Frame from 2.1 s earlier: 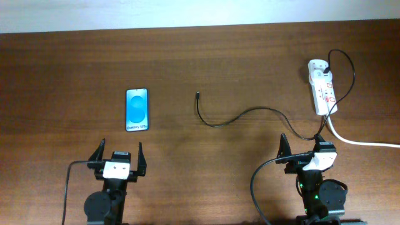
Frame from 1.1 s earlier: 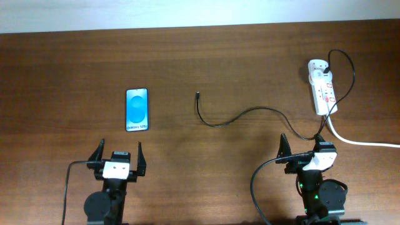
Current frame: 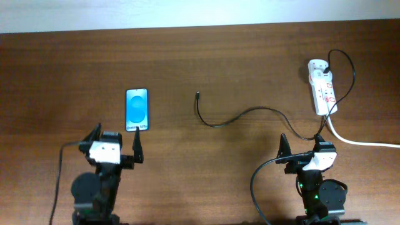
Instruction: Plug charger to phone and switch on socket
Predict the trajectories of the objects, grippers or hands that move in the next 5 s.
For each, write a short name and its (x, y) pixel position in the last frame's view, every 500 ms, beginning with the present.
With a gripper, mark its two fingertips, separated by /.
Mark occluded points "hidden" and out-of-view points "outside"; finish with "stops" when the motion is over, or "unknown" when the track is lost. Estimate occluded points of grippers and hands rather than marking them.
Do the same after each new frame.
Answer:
blue-screen smartphone: (137, 109) (137, 109) (137, 109) (137, 109) (137, 109) (137, 109) (138, 109) (147, 101) (164, 97) (178, 91) (183, 89)
robot's left gripper: (100, 126)/(136, 128) (117, 87)/(148, 90) (122, 95)/(150, 96) (124, 103)/(150, 103) (122, 105)/(149, 105) (124, 111)/(151, 109) (129, 110)/(149, 109) (136, 102)/(156, 99) (155, 99)/(172, 90) (178, 98)/(187, 78) (186, 96)/(190, 72)

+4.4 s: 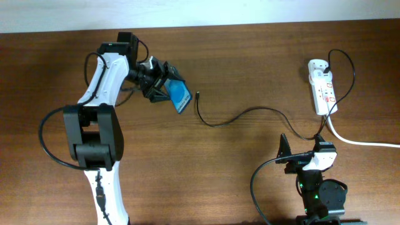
blue-screen smartphone: (176, 91) (181, 89) (187, 88) (177, 97) (186, 96) (197, 99) (198, 99) (204, 98) (217, 94) (236, 71) (233, 53)
robot's left gripper: (171, 97)/(183, 81) (186, 97)/(190, 73) (186, 96)/(190, 72) (174, 107)/(183, 86) (178, 104)/(192, 85) (192, 108)/(206, 90) (192, 108)/(206, 90) (192, 107)/(207, 89) (198, 89)/(199, 88) (210, 63)/(214, 55) (207, 49)/(210, 40)
robot's right gripper: (284, 135)/(316, 134) (286, 133)/(313, 136) (288, 114)/(314, 127) (255, 109)/(276, 120) (217, 102)/(236, 109) (202, 101)/(214, 108) (201, 101)/(211, 106) (204, 102)/(205, 102) (215, 100)/(215, 101) (245, 77)/(245, 77) (234, 54)/(234, 55)

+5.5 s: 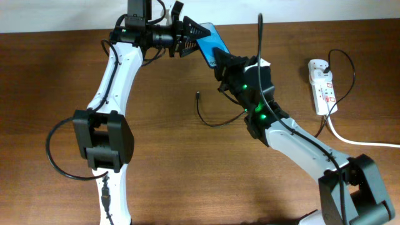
blue-screen smartphone: (212, 46) (211, 46) (210, 46) (190, 47) (159, 45) (150, 51) (142, 55) (142, 55) (142, 54) (149, 53) (160, 49)
black charger cable: (284, 116) (284, 116) (284, 116) (284, 116) (284, 116) (284, 116) (284, 116) (284, 116) (284, 116) (282, 112) (277, 109)
robot's left gripper: (204, 43)/(209, 32) (212, 42)/(215, 38) (212, 40)/(213, 40) (187, 42)/(188, 42) (163, 39)/(163, 39) (146, 48)/(146, 47) (146, 48)/(146, 48) (146, 48)/(146, 48) (146, 48)/(146, 48) (163, 46)/(163, 46) (179, 42)/(179, 42)
robot's right gripper: (215, 51)/(215, 51) (214, 52)/(213, 52) (213, 51)/(212, 54) (211, 54)/(220, 75) (207, 98)/(229, 106) (209, 84)/(236, 88) (199, 94)/(208, 96) (193, 101)/(199, 102) (195, 101)/(196, 101) (227, 71)/(227, 71) (195, 89)/(195, 89)

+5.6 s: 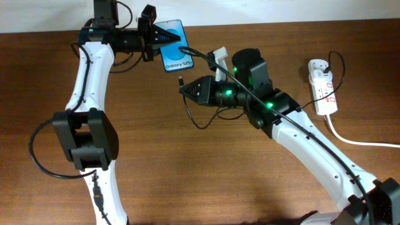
blue-screen smartphone: (174, 46) (174, 45) (178, 47) (180, 47) (180, 47) (181, 47) (181, 47) (181, 47) (176, 53) (168, 70) (174, 89)
black charger cable: (270, 105) (270, 104) (271, 104) (271, 104) (272, 104) (272, 105) (272, 106) (272, 107) (270, 109) (265, 114) (262, 118)
robot's left gripper: (179, 39)/(179, 39) (179, 38)/(179, 38) (185, 40)/(185, 40) (185, 40)/(185, 40) (185, 40)/(185, 40) (187, 40)/(187, 40) (188, 41)/(188, 40) (187, 40)/(187, 40) (173, 37)/(173, 37) (169, 65)/(170, 65) (180, 88)/(180, 88)
robot's right gripper: (182, 90)/(182, 90) (182, 88)/(182, 88) (184, 86)/(184, 86) (187, 85)/(188, 85) (187, 85)/(187, 85) (188, 83)/(188, 83) (189, 84)/(189, 84) (189, 84)/(189, 84) (192, 76)/(197, 78) (226, 87)/(238, 92) (237, 96)/(253, 100)

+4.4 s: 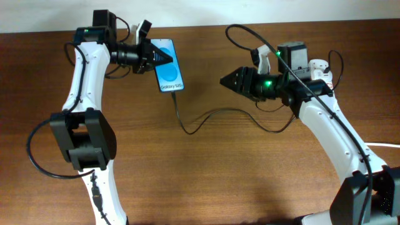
blue-screen smartphone: (167, 65) (174, 88) (172, 97) (169, 100) (166, 103) (162, 104) stops
black charger cable: (266, 113) (262, 117) (262, 119) stops
robot's left gripper: (171, 60)/(171, 60) (180, 84)/(180, 84) (176, 93)/(176, 93) (171, 98)/(178, 95) (162, 103)/(171, 100) (145, 98)/(162, 96) (124, 49)/(146, 46) (114, 47)/(149, 43) stops
robot's right gripper: (222, 82)/(232, 88) (236, 95)/(252, 99) (237, 96)/(253, 100) (237, 98)/(254, 102) (237, 98)/(254, 102) (236, 98)/(255, 102) (273, 86)/(296, 92) (369, 83)/(389, 99) (362, 83)/(380, 100) (342, 86)/(362, 103) (330, 84)/(352, 97)

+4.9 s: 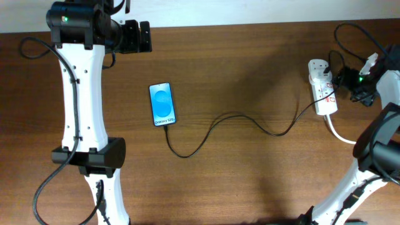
robot's right gripper: (332, 82)/(354, 95) (330, 83)/(352, 97) (330, 85)/(352, 99) (327, 86)/(350, 100) (348, 75)/(371, 91) (357, 25)/(389, 40) (319, 58)/(360, 61) (322, 61)/(364, 64) (301, 70)/(343, 65) (292, 123)/(330, 119) (279, 136)/(312, 132)

